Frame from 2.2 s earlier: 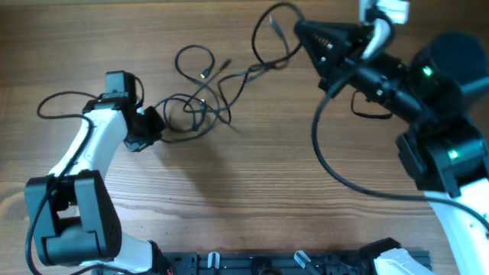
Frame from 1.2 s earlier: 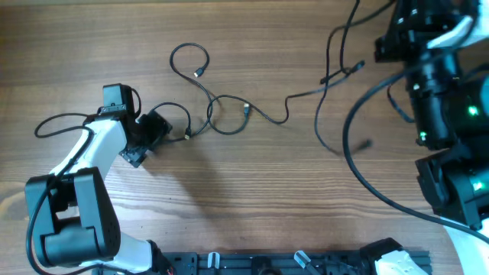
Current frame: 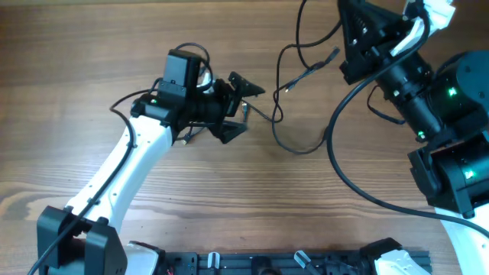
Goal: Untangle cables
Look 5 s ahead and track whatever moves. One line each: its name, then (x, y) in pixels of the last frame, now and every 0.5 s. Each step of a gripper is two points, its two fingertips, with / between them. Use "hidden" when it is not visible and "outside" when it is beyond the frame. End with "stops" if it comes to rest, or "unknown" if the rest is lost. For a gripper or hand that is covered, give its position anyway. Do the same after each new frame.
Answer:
long black cable: (306, 75) (303, 74) (299, 74) (295, 75) (316, 67) (355, 90) (367, 116) (370, 120) (377, 118) (384, 116) (395, 109)
medium black USB cable: (233, 111) (231, 109) (229, 109) (229, 112) (226, 116) (215, 120) (197, 124) (179, 124) (185, 118) (190, 112) (191, 111)
robot's left gripper: (249, 126)/(264, 92) (277, 121)/(287, 92) (277, 117)/(285, 85) (281, 102)/(283, 94) (252, 128)/(252, 128) (228, 121)/(228, 121) (191, 148)/(191, 147) (138, 152)/(138, 152) (152, 145)/(152, 145) (190, 133)/(191, 132) (190, 132)/(191, 131)
robot's right gripper: (340, 1)/(341, 1) (333, 3)/(334, 3) (320, 15)/(320, 15) (315, 20)/(315, 19) outside outside outside outside (471, 91)/(476, 96) (409, 84)/(429, 101) (287, 90)/(308, 94)

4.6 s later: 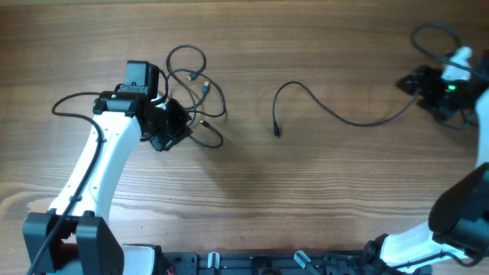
long black cable: (386, 116) (397, 107) (401, 105) (424, 101) stops
medium black USB cable: (191, 111) (191, 111) (191, 111) (191, 110) (191, 109) (190, 110) (210, 117) (229, 125) (240, 135) (248, 145) (248, 145)
robot's left gripper: (190, 132)/(191, 132) (190, 132)/(191, 131) (190, 133)/(191, 131) (190, 130)/(191, 128) (189, 129)/(191, 126) (190, 126)/(191, 126) (229, 130)/(229, 130) (270, 143)/(270, 143) (273, 139)/(277, 139) (249, 134)/(283, 124) (205, 117)/(205, 117)
robot's right gripper: (390, 83)/(410, 99) (264, 100)/(284, 102) (264, 117)/(269, 118) (327, 90)/(343, 99) (323, 75)/(350, 89) (324, 64)/(350, 77) stops

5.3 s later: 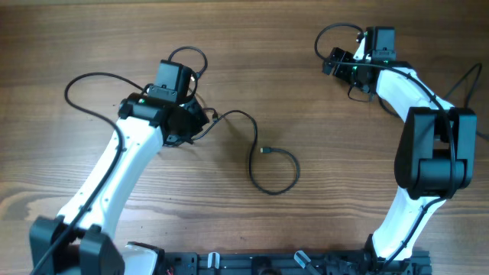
medium black USB cable: (248, 145) (248, 145) (250, 145) (250, 145) (250, 145) (251, 142) (251, 114) (260, 107) (258, 106) (253, 114) (246, 125)
short black USB cable: (180, 99) (180, 99) (180, 99) (180, 99) (180, 99) (180, 99) (197, 108) (232, 126) (226, 124) (219, 129) (215, 137)
robot's left gripper: (196, 126)/(196, 126) (200, 119)/(203, 116) (213, 133)/(219, 129) (231, 136)/(232, 136) (194, 123)/(196, 121) (185, 130)/(189, 127) (184, 132)/(189, 128) (191, 122)/(202, 106) (203, 125)/(211, 99) (210, 109)/(211, 108) (211, 123)/(211, 123)
robot's right gripper: (324, 63)/(351, 76) (310, 90)/(333, 110) (273, 109)/(295, 126) (246, 107)/(263, 128) (219, 111)/(238, 128) (223, 119)/(224, 120) (235, 84)/(236, 84) (245, 93)/(246, 93) (241, 94)/(242, 94) (230, 96)/(248, 94) (237, 91)/(258, 92)

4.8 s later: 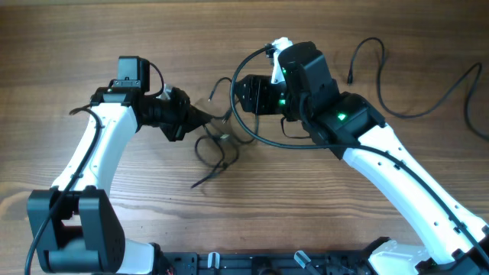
medium black USB cable: (246, 124) (246, 127) (237, 129) (247, 120) (271, 104) (294, 88) (348, 77) (285, 98) (272, 91) (354, 103) (385, 115)
short black USB cable: (216, 136) (214, 139) (206, 139) (207, 137) (212, 133) (218, 130) (227, 124) (200, 124) (200, 127) (221, 138) (239, 148)
robot's left gripper: (211, 119)/(211, 119) (210, 123)/(210, 123) (189, 122)/(189, 122) (188, 123)/(188, 123) (188, 123)/(188, 123) (187, 123)/(187, 123) (187, 123)/(187, 123) (160, 116)/(160, 116) (169, 111)/(169, 111) (202, 117)/(202, 117) (221, 124)/(221, 124)
robot's right gripper: (235, 87)/(258, 87) (227, 114)/(241, 112) (222, 128)/(238, 124) (203, 149)/(215, 145) (229, 114)/(229, 114) (305, 62)/(305, 62) (374, 57)/(374, 58) (279, 95)/(280, 95) (270, 101)/(270, 101) (359, 80)/(359, 80) (368, 87)/(402, 93)

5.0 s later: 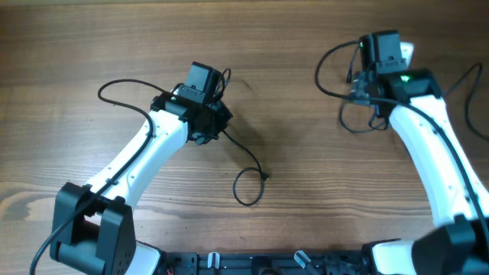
short black USB cable: (240, 148) (246, 150) (250, 148) (258, 143) (290, 130) (336, 124) (329, 119) (325, 118) stops
robot's left gripper: (222, 124)/(222, 124) (232, 126)/(232, 126) (242, 121)/(242, 121) (244, 126)/(250, 111) (224, 136)/(244, 106) (217, 137)/(239, 109) (198, 146)/(223, 119) stops
robot's right gripper: (362, 89)/(398, 94) (280, 113)/(303, 104) (248, 137)/(264, 120) (243, 127)/(243, 127) (306, 82)/(306, 82) (347, 84)/(347, 84) (339, 81)/(381, 85) (336, 82)/(377, 86) (336, 82)/(377, 86) (336, 82)/(377, 86) (342, 77)/(385, 82)

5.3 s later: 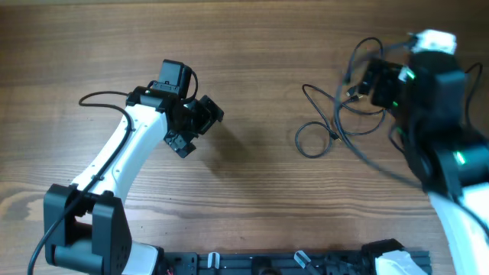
robot's left gripper: (195, 146)/(221, 119) (195, 146)/(220, 119) (195, 146)/(220, 119) (195, 146)/(220, 119) (195, 146)/(220, 119) (195, 146)/(220, 119) (195, 146)/(220, 119) (195, 146)/(220, 119) (194, 139)/(220, 113) (179, 92)/(214, 75) (190, 104)/(223, 99)
robot's right gripper: (377, 61)/(429, 71) (406, 101)/(461, 108) (378, 137)/(432, 130) (352, 137)/(398, 131) (341, 144)/(383, 138) stops

